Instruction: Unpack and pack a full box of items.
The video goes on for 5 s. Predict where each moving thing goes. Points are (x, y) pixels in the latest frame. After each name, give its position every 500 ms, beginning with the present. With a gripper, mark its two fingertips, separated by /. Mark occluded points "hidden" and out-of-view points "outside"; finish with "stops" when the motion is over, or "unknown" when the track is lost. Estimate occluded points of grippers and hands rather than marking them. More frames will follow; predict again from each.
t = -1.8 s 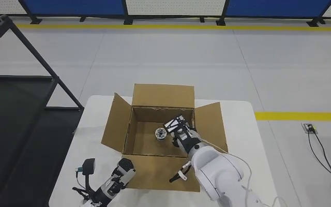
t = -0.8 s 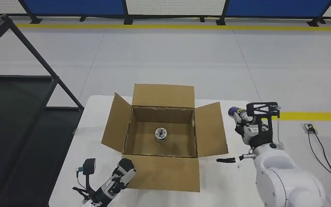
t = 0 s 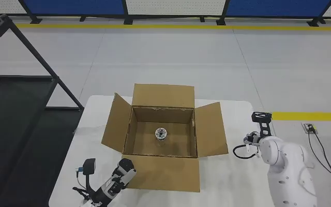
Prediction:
round metal part with holes: (161, 134) (161, 134) (161, 134) (161, 134) (161, 134) (161, 134) (161, 134) (161, 134) (158, 129) (165, 124) (205, 129)
robot's left gripper: (129, 160)/(134, 172) (129, 160)/(134, 172) (129, 160)/(134, 172) (128, 160)/(134, 172) (107, 157)/(106, 169) (82, 160)/(74, 171) (84, 157)/(77, 167) (81, 159)/(74, 169) (83, 159)/(76, 169) (91, 156)/(86, 166) (103, 155)/(100, 164)
robot's right gripper: (249, 135)/(258, 136) (245, 136)/(258, 137) (240, 133)/(267, 136) (235, 113)/(272, 111) (171, 128)/(201, 108) (153, 135)/(176, 117) (151, 140)/(173, 123) (151, 140)/(173, 125) (154, 133)/(163, 127) (154, 127)/(164, 120) (204, 114)/(220, 109)

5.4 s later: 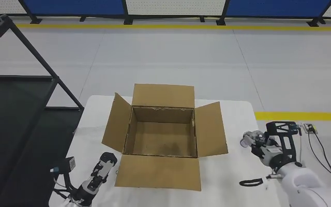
round metal part with holes: (255, 138) (246, 153) (247, 155) (248, 155) stops
robot's left gripper: (111, 154)/(110, 163) (125, 154)/(127, 165) (125, 154)/(126, 165) (125, 154)/(126, 165) (124, 153)/(126, 164) (128, 157)/(129, 168) (127, 158)/(128, 168) (114, 165)/(110, 174) (113, 166)/(108, 175) stops
robot's right gripper: (246, 136)/(262, 136) (239, 155)/(251, 155) (242, 153)/(254, 154) (240, 152)/(261, 154) (237, 145)/(267, 145) (238, 142)/(268, 141) (237, 142)/(266, 139) (244, 151)/(271, 139) (244, 158)/(268, 147) (241, 161)/(265, 149) (242, 158)/(257, 150)

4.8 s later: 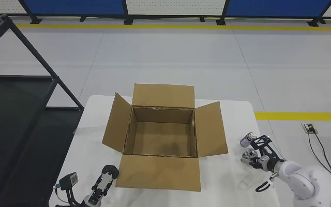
round metal part with holes: (249, 155) (250, 152) (265, 130) (246, 127) (230, 131) (230, 131) (230, 131) (218, 130) (188, 128) (168, 128) (165, 128)
robot's left gripper: (113, 166)/(108, 175) (113, 166)/(108, 175) (113, 166)/(108, 175) (113, 166)/(108, 175) (113, 166)/(108, 175) (113, 166)/(108, 175) (113, 166)/(108, 175) (113, 166)/(108, 175) (100, 165)/(92, 173) (89, 169)/(76, 176) (89, 169)/(76, 176)
robot's right gripper: (241, 161)/(262, 150) (245, 153)/(255, 149) (260, 131)/(272, 128) (237, 132)/(249, 123) (223, 136)/(235, 125) (223, 136)/(235, 125) (223, 136)/(235, 125) (221, 137)/(232, 126) (184, 136)/(195, 124) (158, 134)/(167, 124) (160, 133)/(169, 124)

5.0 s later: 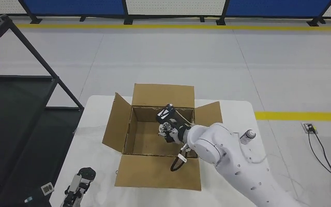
round metal part with holes: (165, 128) (154, 130) (157, 132) (159, 136) stops
robot's left gripper: (89, 169)/(76, 176) (82, 170)/(68, 177) (81, 170)/(67, 177) (82, 171)/(68, 178) (85, 169)/(73, 175) (83, 169)/(71, 176) (83, 169)/(71, 176) (83, 169)/(71, 176) (86, 167)/(74, 173) (91, 160)/(81, 164) (91, 155)/(81, 159)
robot's right gripper: (160, 133)/(169, 124) (150, 135)/(158, 126) (153, 136)/(161, 128) (148, 140)/(166, 123) (140, 132)/(157, 110) (136, 133)/(152, 107) (133, 134)/(148, 107) (132, 128)/(152, 99) (138, 118)/(161, 91) (209, 121)/(247, 108) (243, 144)/(280, 144)

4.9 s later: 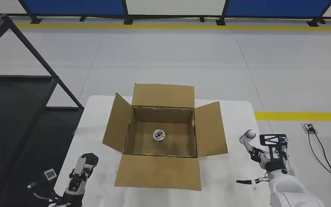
spray can: (247, 137) (247, 137) (248, 136) (243, 130) (210, 111) (181, 114) (170, 125) (170, 130) (170, 132) (170, 133) hidden
robot's left gripper: (91, 154)/(81, 159) (88, 157)/(78, 162) (83, 159)/(73, 164) (86, 158)/(75, 163) (82, 159)/(70, 164) (74, 163)/(58, 168) (76, 163)/(60, 168) (75, 162)/(59, 167) (76, 161)/(60, 166) (78, 161)/(64, 166) (74, 159)/(51, 168)
robot's right gripper: (242, 143)/(281, 142) (241, 140)/(273, 142) (236, 133)/(264, 137) (249, 123)/(258, 124) (223, 101)/(234, 98) (164, 112)/(171, 106) (163, 127)/(169, 121) (165, 128)/(171, 123) (163, 130)/(173, 123) (161, 135)/(179, 121) (151, 130)/(177, 106)

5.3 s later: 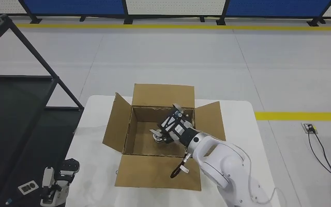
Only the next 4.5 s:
robot's left gripper: (72, 160)/(46, 170) (80, 145)/(59, 147) (100, 137)/(92, 134) (117, 140)/(114, 136) (129, 142)/(132, 139) (138, 138)/(145, 132) (140, 138)/(148, 131) (140, 137)/(149, 129) (140, 137)/(149, 129) (132, 139)/(134, 135)
robot's right gripper: (149, 132)/(176, 105) (156, 124)/(182, 100) (204, 114)/(229, 104) (213, 125)/(231, 123) (193, 131)/(209, 119) (170, 131)/(182, 117) (165, 128)/(177, 119) (163, 128)/(176, 121) (163, 128)/(176, 121) (167, 129)/(176, 115)

